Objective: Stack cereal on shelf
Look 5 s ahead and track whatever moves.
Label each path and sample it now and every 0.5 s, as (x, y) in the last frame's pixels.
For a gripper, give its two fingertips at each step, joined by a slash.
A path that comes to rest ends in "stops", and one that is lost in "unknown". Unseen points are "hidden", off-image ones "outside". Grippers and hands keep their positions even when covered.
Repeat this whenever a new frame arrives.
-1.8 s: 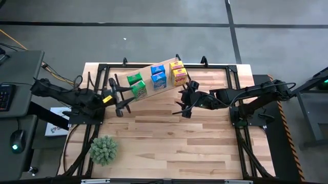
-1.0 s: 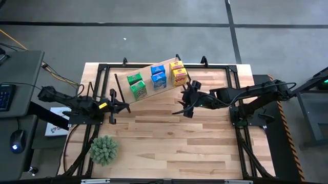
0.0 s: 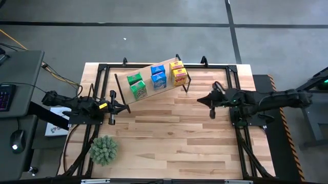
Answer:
robot's right gripper: (196, 101)/(197, 101) (201, 101)/(201, 101) (202, 100)/(202, 100) (203, 101)/(203, 101) (206, 101)/(206, 101) stops

